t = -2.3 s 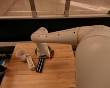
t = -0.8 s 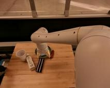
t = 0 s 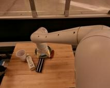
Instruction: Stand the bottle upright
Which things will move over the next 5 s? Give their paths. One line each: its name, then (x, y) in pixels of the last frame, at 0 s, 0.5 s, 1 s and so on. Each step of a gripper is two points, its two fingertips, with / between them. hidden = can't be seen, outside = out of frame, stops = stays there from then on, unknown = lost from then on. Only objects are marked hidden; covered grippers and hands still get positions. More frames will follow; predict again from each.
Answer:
robot's right gripper: (38, 58)/(49, 56) (32, 54)/(43, 50) (29, 52)/(39, 47) (28, 54)/(37, 48) (25, 56)/(34, 50) (25, 58)/(34, 53) (22, 58)/(31, 53) (23, 59)/(32, 54) (23, 59)/(32, 55) (22, 60)/(31, 55) (22, 60)/(30, 55)

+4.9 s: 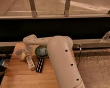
white labelled bottle: (31, 62) (31, 62) (31, 62) (31, 62) (31, 62) (31, 62) (31, 63) (31, 62) (31, 61) (33, 59) (32, 57)
translucent plastic cup: (21, 55) (20, 54) (19, 54) (19, 54) stops
robot's right gripper: (22, 60)/(30, 55) (21, 60)/(29, 55) (22, 62)/(29, 56) (23, 62)/(31, 56) (24, 61)/(31, 56) (23, 61)/(31, 56) (25, 60)/(29, 57) (27, 58)/(28, 58) (27, 55)/(28, 55) (27, 53)/(28, 53) (25, 51)/(26, 51)

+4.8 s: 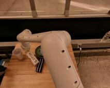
white labelled bottle: (32, 58) (31, 55) (31, 52) (31, 51) (30, 51) (29, 50) (28, 48) (28, 47) (28, 47) (28, 46) (28, 45)
robot's right gripper: (26, 52)/(26, 52) (24, 49)/(24, 48) (24, 46)/(25, 46) (24, 45)/(25, 44) (23, 44)/(24, 43) (22, 43)/(23, 43) (22, 41)/(22, 40) (22, 40)/(22, 40) (22, 40)/(23, 39) (22, 39)/(23, 38) (23, 38)/(24, 37)

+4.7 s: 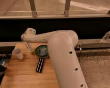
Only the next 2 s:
white labelled bottle: (29, 46) (28, 45) (28, 44) (27, 44) (28, 45)
robot's right gripper: (23, 38)/(23, 38) (24, 37)/(24, 37) (24, 36)/(24, 36) stops

